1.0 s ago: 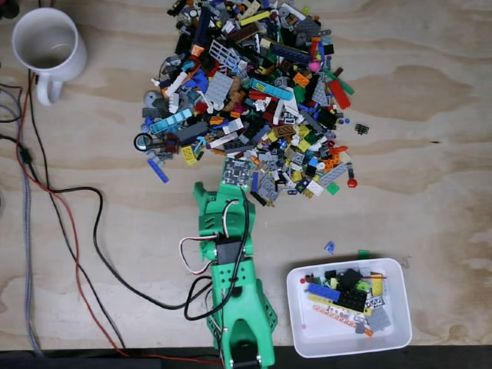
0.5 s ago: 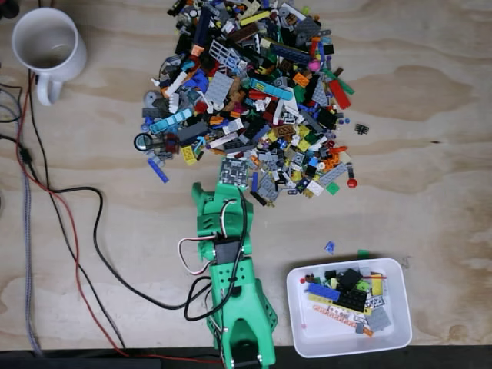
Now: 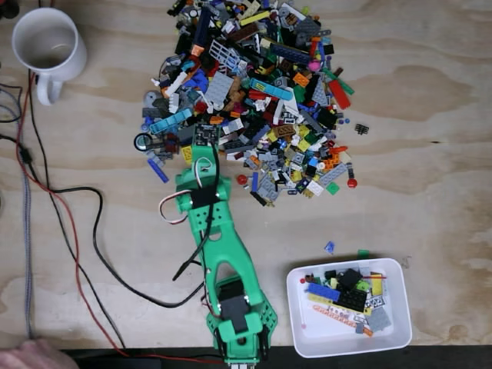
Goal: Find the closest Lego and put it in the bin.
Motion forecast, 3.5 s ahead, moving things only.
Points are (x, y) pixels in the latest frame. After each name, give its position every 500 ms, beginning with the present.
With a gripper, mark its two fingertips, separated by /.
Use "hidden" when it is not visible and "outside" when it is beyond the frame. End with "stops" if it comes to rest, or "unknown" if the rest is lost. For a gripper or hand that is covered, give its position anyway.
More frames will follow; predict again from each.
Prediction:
gripper: (208, 182)/(203, 202) (199, 168)/(197, 187) (196, 159)/(196, 175) (195, 157)/(195, 164) (226, 156)/(224, 163) (340, 233)/(333, 238) (371, 302)/(356, 305) (360, 225)/(341, 234)

